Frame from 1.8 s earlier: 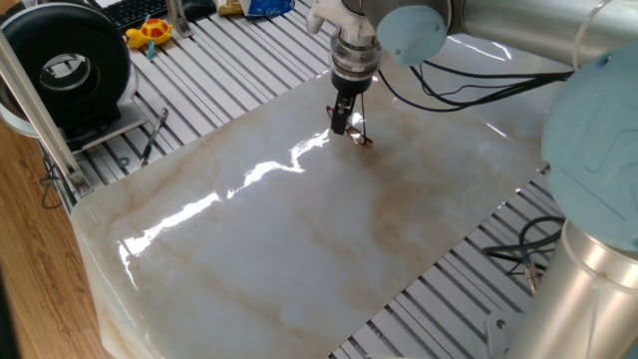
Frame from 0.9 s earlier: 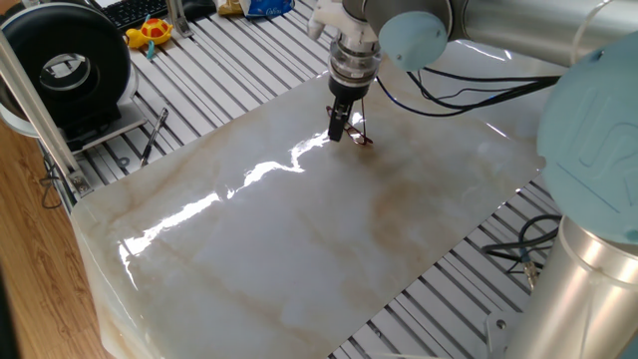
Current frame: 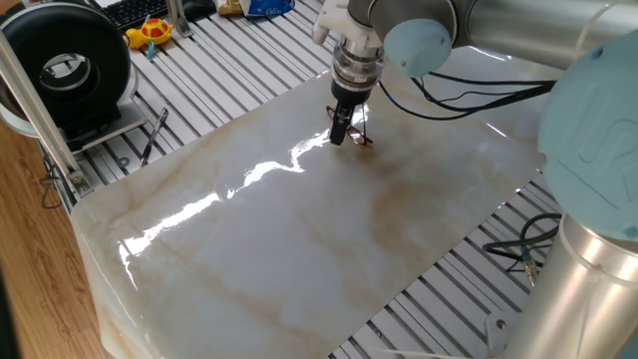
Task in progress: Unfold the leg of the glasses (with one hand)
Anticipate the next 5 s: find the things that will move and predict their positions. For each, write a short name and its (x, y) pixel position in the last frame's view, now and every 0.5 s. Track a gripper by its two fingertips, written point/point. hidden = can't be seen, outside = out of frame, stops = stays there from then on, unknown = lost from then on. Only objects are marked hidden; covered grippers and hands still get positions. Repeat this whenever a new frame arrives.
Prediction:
gripper: (334, 142)/(343, 116) (329, 144)/(339, 118) (321, 144)/(330, 118) (319, 138)/(328, 112) (324, 137)/(332, 110) (330, 140)/(337, 113) (329, 145)/(336, 117) (328, 148)/(335, 120) (327, 151)/(334, 123) (326, 153)/(333, 125) (324, 147)/(331, 119)

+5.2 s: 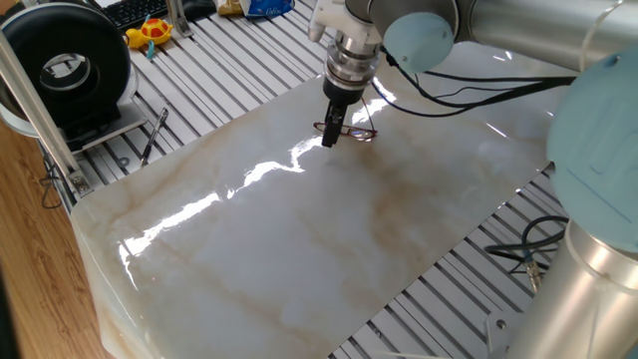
gripper: (325, 144)/(332, 116) (325, 147)/(332, 118) (324, 154)/(331, 125) (324, 162)/(331, 133) (325, 162)/(333, 133) (325, 152)/(330, 123) (327, 144)/(332, 118) (329, 144)/(335, 119) stops

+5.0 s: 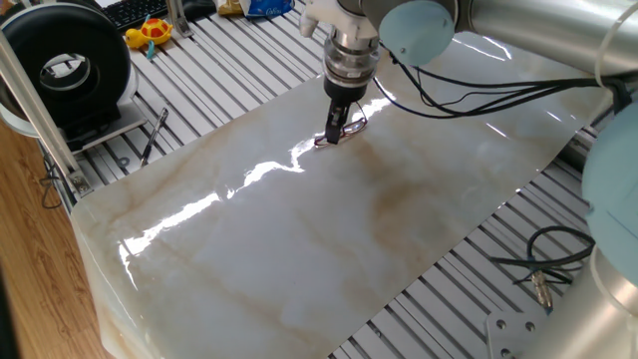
gripper: (332, 141)/(339, 120) (334, 131)/(335, 129) (336, 128)/(336, 127) (331, 121)/(331, 120) (335, 115)/(335, 114) (331, 118)/(331, 117) (327, 119)/(327, 119) (319, 121)/(319, 120) (314, 119)/(314, 119) (321, 115)/(320, 114) (337, 112)/(337, 112)

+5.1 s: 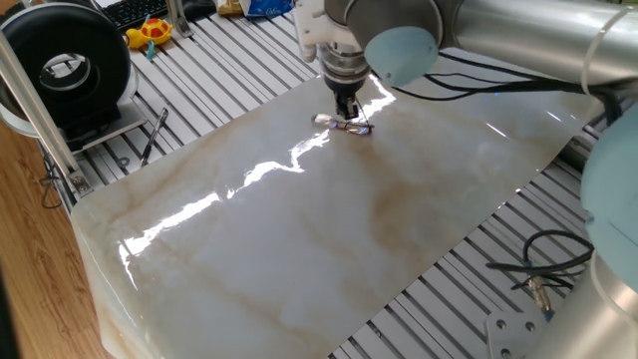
gripper: (342, 112)/(342, 112) (349, 114)/(349, 113) (343, 130)/(339, 107) (331, 135)/(327, 102) (326, 136)/(324, 104) (327, 135)/(325, 104) (329, 133)/(327, 102) (338, 135)/(335, 104) (352, 138)/(346, 107) (362, 141)/(354, 112) (370, 145)/(361, 115)

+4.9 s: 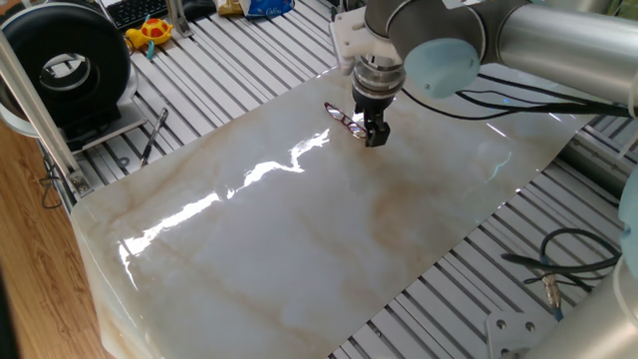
gripper: (368, 144)/(360, 114) (373, 149)/(365, 120) (367, 150)/(359, 120) (359, 145)/(353, 116) (355, 143)/(351, 118) (357, 143)/(354, 119) (361, 139)/(359, 113) (374, 129)/(370, 105) (369, 126)/(368, 101) (366, 110)/(363, 85) (363, 99)/(360, 75)

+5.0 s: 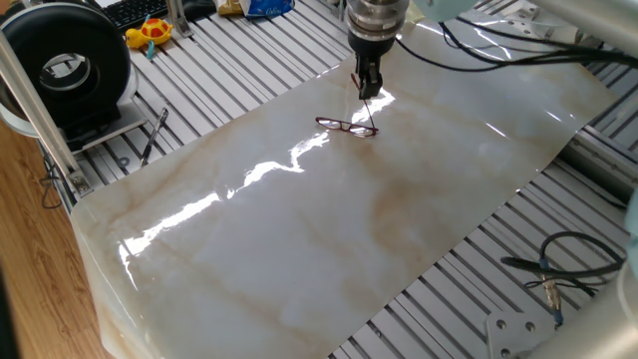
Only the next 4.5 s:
gripper: (363, 98)/(360, 73) (360, 93)/(357, 70) (358, 93)/(355, 67) (359, 95)/(357, 70) (356, 93)/(354, 69) (354, 89)/(349, 64) (355, 93)/(350, 67) (354, 101)/(349, 75) stops

